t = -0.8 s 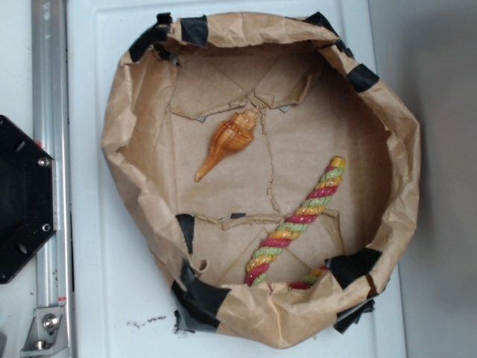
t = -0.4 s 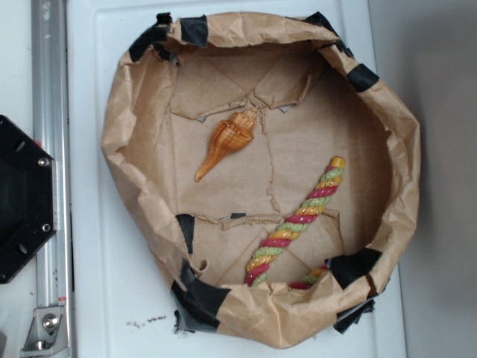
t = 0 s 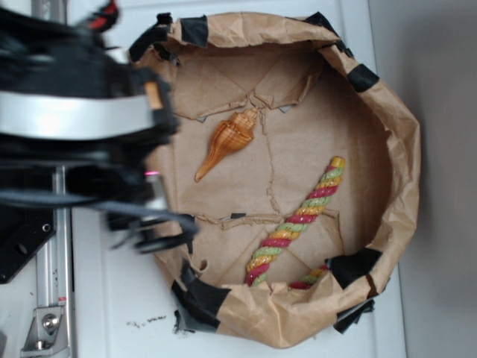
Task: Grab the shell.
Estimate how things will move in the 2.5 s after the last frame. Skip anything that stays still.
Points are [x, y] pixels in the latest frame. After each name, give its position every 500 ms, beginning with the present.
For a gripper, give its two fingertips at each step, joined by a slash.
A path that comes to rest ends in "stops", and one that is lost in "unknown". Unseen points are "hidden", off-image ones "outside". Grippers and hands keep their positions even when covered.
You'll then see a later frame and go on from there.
orange spiral shell: [230, 140] hidden [230, 140] [225, 135] [239, 134] [278, 142]
gripper: [142, 93]/[145, 179] [199, 99]/[228, 163] [207, 113]/[240, 161] [211, 116]/[233, 152] [230, 119]/[243, 150] [273, 122]/[281, 161]

